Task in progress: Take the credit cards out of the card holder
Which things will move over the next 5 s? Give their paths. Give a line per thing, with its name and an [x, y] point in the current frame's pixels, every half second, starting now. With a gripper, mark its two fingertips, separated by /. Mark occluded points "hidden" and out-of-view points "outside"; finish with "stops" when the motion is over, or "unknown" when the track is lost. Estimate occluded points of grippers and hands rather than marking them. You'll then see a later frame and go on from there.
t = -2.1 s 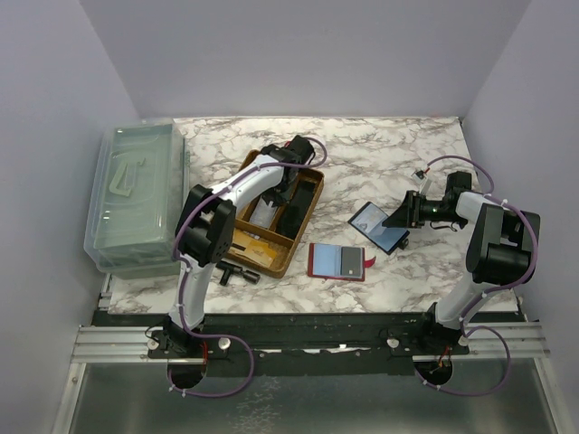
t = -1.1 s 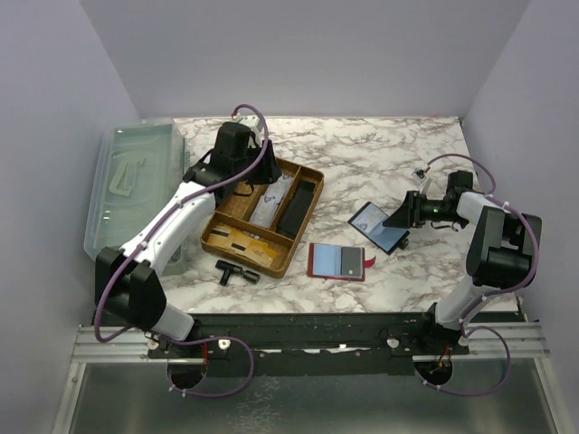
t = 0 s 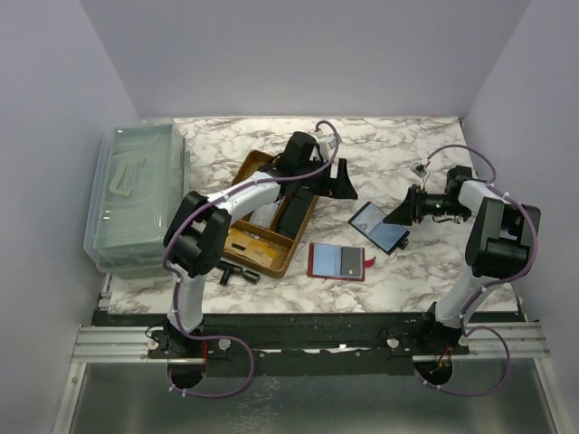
left gripper: [357, 198]/[348, 185] [365, 214]/[360, 203] [366, 215]/[362, 206] [368, 215]/[364, 206] [369, 215]/[365, 207] [370, 217]/[366, 208] [372, 218]/[369, 211] [375, 219]/[373, 213] stops

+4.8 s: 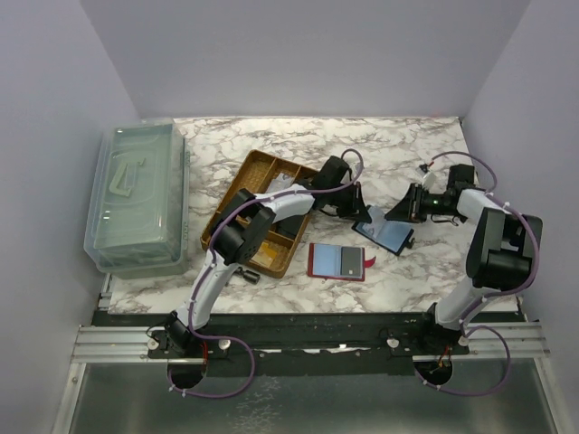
black card holder with blue sleeves: [383, 231] [384, 219] [385, 210] [382, 210] [381, 215] [378, 226] stops
left gripper: [372, 222]/[371, 219] [374, 212]/[373, 209] [376, 204]/[375, 201] [375, 205]/[374, 203] [372, 210]/[371, 207] [368, 218]/[367, 216] [367, 221]/[366, 218] [359, 222]/[368, 217] stops
right gripper: [385, 216]/[387, 220] [385, 213]/[389, 218] [385, 211]/[390, 217] [384, 214]/[387, 220] [383, 215]/[385, 222] [379, 217]/[381, 224] [376, 221]/[379, 228] stops

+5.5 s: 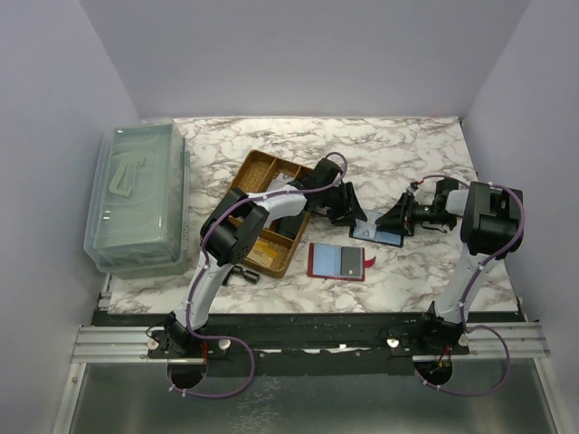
left gripper: [355, 225]/[367, 220] [360, 225]/[371, 221] [358, 224]/[370, 220] [357, 223]/[369, 220] [361, 225]/[372, 221] [362, 227]/[373, 222] [358, 224]/[366, 221] [358, 223]/[364, 222] [360, 223]/[363, 222] [357, 218]/[363, 215] [354, 213]/[364, 207]

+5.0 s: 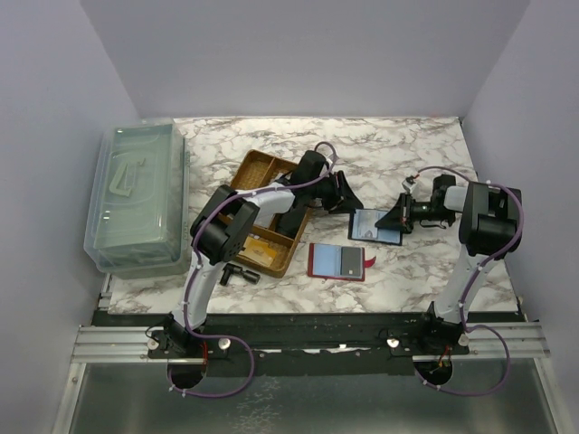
black card holder with blue sleeves: [375, 227] [378, 218] [380, 204] [379, 204] [377, 202] stops
left gripper: [354, 212]/[364, 207] [348, 209]/[360, 201] [350, 209]/[361, 201] [362, 209]/[368, 204] [367, 207]/[370, 203] [367, 203]/[369, 200] [368, 202]/[370, 199] [368, 202]/[370, 200] [365, 203]/[367, 200] stops
right gripper: [375, 224]/[376, 227] [378, 216]/[381, 219] [383, 205]/[385, 208] [383, 205]/[385, 207] [382, 204]/[384, 207] [382, 203]/[384, 206] stops

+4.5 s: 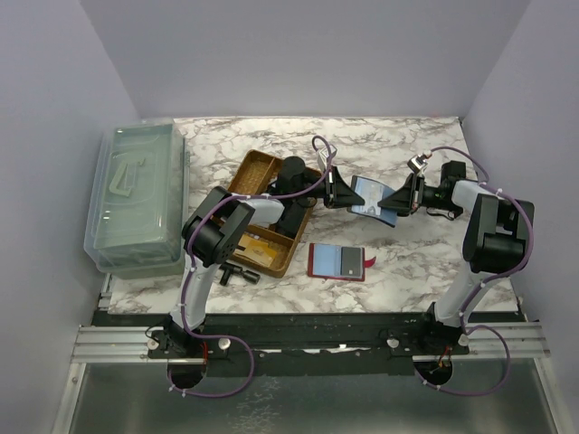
black card holder with blue sleeves: [374, 201] [374, 201] [373, 203] [361, 195] [369, 200] [373, 202] [372, 203] [372, 204] [375, 205] [376, 208] [376, 213]
left gripper: [364, 203]/[365, 201] [364, 204]/[365, 201] [362, 206]/[364, 203] [351, 198]/[353, 195] [361, 203]/[363, 200] [365, 204]/[366, 202] [363, 205]/[365, 202] [362, 206]/[364, 203] [357, 202]/[359, 199] [356, 202]/[359, 198] [361, 207]/[365, 202]

